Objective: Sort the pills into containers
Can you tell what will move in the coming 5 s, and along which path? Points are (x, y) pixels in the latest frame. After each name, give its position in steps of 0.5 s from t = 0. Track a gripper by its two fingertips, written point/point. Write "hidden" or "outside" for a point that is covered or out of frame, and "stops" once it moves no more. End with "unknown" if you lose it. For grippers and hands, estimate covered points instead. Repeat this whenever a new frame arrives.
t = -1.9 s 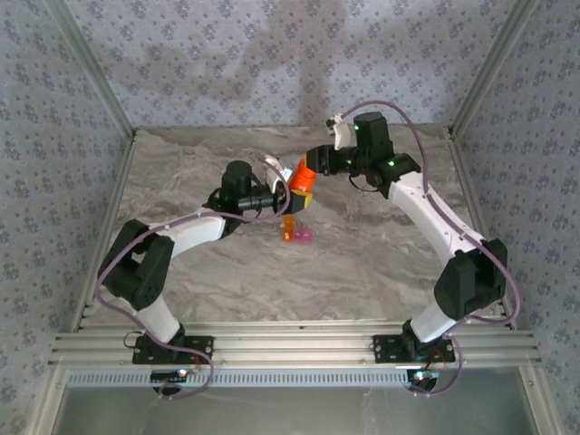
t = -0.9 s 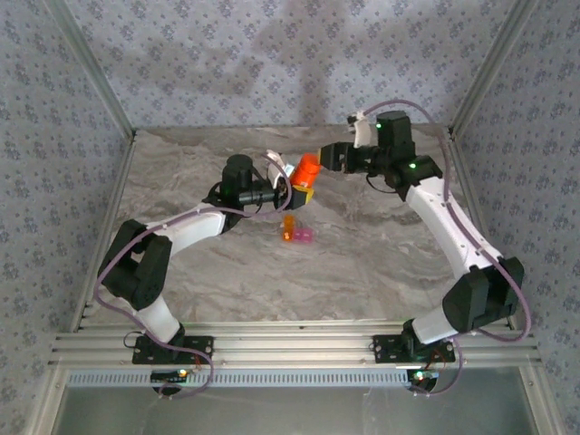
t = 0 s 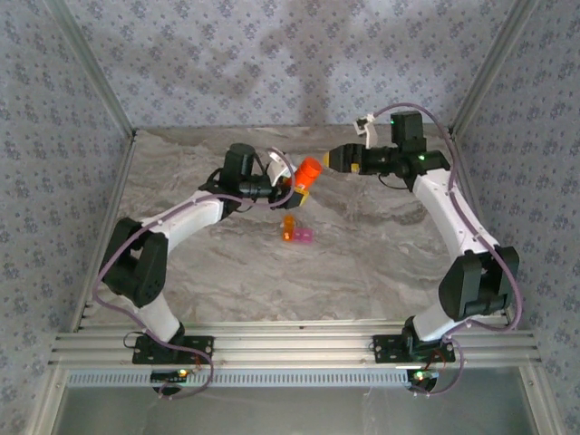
robot's right gripper: (324, 160)/(337, 162) (309, 170)/(321, 169) (309, 174)/(317, 173) (306, 173)/(314, 173) (303, 171)/(313, 175) (307, 165)/(321, 172) (328, 154)/(343, 159) (322, 162)/(332, 166) (310, 164)/(319, 165) (312, 164)/(326, 166) (320, 154)/(335, 156)

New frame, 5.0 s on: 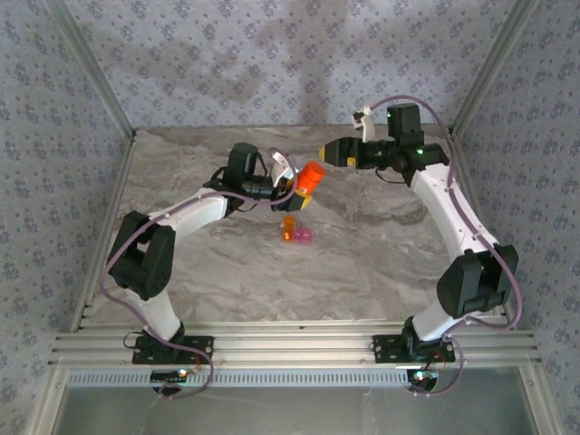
robot's right gripper: (320, 154)/(335, 156) (308, 167)/(323, 167) (308, 169)/(316, 169) (303, 170)/(314, 173) (302, 167)/(317, 173) (320, 160)/(336, 164) (325, 165)/(339, 159) (311, 174)/(323, 166) (309, 174)/(316, 170) (304, 168)/(312, 171) (302, 166)/(314, 171)

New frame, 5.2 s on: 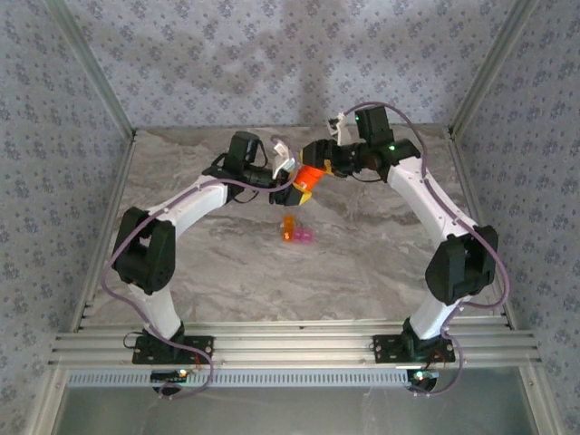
robot's right gripper: (300, 160)/(315, 166) (323, 154)/(338, 154) (315, 162)/(328, 154) (308, 170)/(318, 164) (307, 170)/(314, 167) (300, 167)/(309, 170) (299, 163)/(314, 169) (319, 158)/(334, 158) (312, 159)/(324, 153) (307, 165)/(315, 160) (307, 166)/(313, 162)

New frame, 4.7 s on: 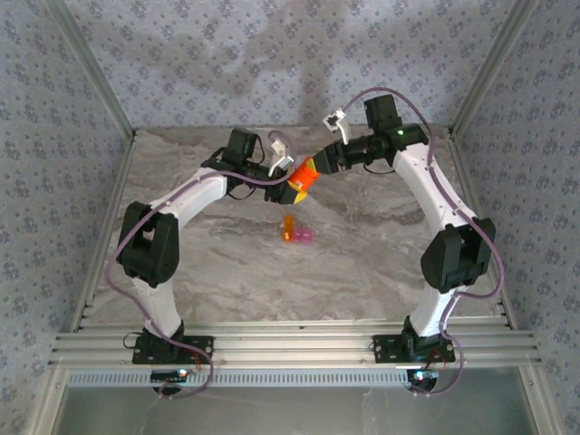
robot's right gripper: (307, 165)/(314, 160) (306, 167)/(313, 164) (302, 163)/(309, 164) (309, 159)/(320, 162) (315, 152)/(329, 147) (300, 165)/(312, 158) (304, 163)/(311, 160) (310, 163)/(316, 163) (303, 163)/(310, 163) (297, 158)/(306, 161) (299, 157)/(308, 161)

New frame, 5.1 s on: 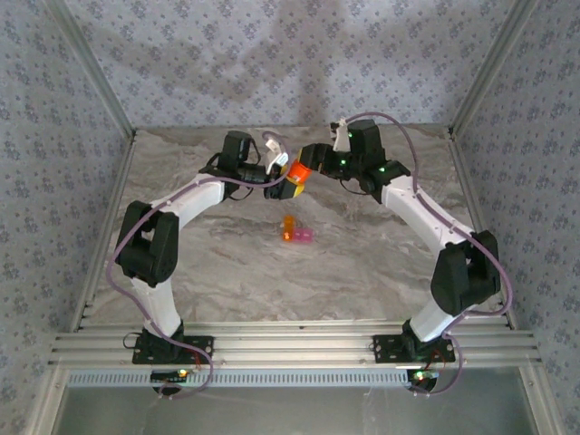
robot's right gripper: (299, 157)/(310, 162) (302, 161)/(320, 164) (327, 153)/(339, 149) (309, 152)/(320, 144) (301, 158)/(311, 149) (300, 158)/(309, 149) (301, 157)/(310, 148) (303, 154)/(312, 144) (296, 159)/(302, 151) (300, 154)/(304, 151) (306, 156)/(311, 153)

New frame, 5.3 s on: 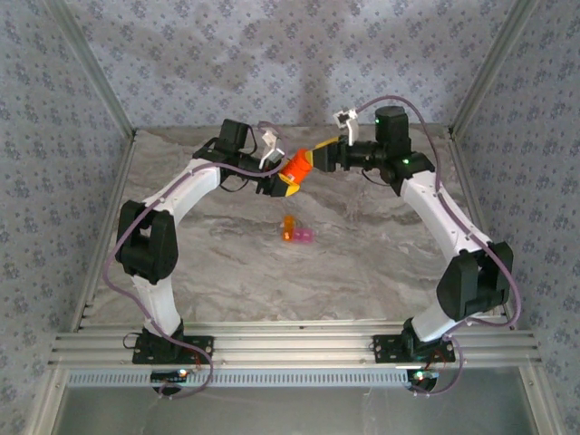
robot's left gripper: (300, 176)/(298, 187) (300, 175)/(298, 186) (299, 175)/(298, 186) (300, 176)/(300, 186) (298, 174)/(300, 185) (295, 168)/(299, 178) (291, 168)/(295, 179) (293, 172)/(297, 182) (294, 171)/(296, 181) (293, 182)/(296, 191) (292, 179)/(296, 187)
robot's right gripper: (306, 155)/(316, 149) (298, 156)/(310, 146) (299, 159)/(304, 155) (303, 160)/(308, 157) (300, 157)/(306, 156) (295, 149)/(303, 151) (290, 150)/(298, 151) (292, 156)/(299, 155) (290, 157)/(297, 155) (288, 168)/(295, 166) (286, 163)/(294, 162)

